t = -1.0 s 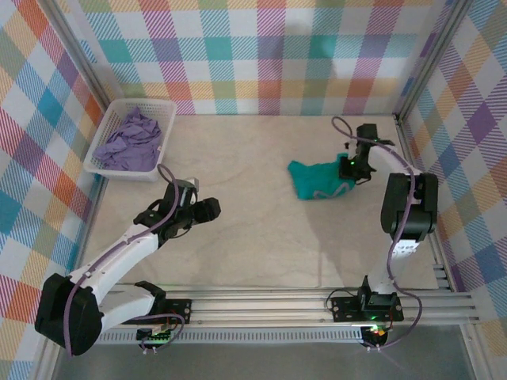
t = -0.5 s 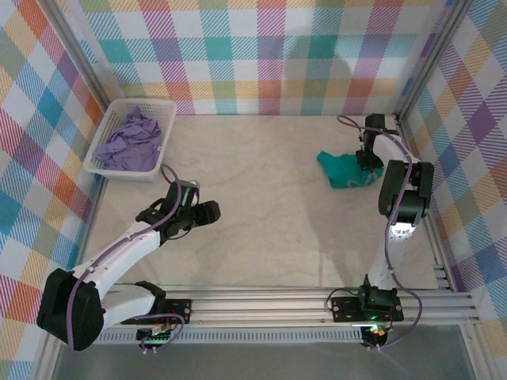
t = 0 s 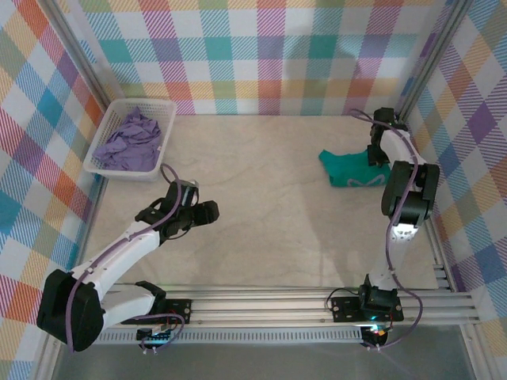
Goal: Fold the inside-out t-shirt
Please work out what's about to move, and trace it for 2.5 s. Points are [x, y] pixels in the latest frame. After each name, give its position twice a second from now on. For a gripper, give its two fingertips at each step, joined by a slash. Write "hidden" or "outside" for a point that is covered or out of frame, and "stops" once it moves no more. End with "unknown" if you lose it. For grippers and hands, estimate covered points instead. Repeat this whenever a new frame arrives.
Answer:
teal t-shirt: [356, 169] [356, 169] [369, 168] [373, 167] stops
robot's left gripper: [195, 214]/[213, 210] [191, 212]/[210, 209] [189, 211]/[209, 207] [151, 197]/[181, 188] [145, 205]/[173, 198] [156, 192]/[183, 187]
robot's right gripper: [378, 162]/[395, 160] [334, 162]/[347, 164] [350, 164]/[364, 168] [335, 176]/[363, 180] [336, 192]/[363, 193] [335, 185]/[362, 186]

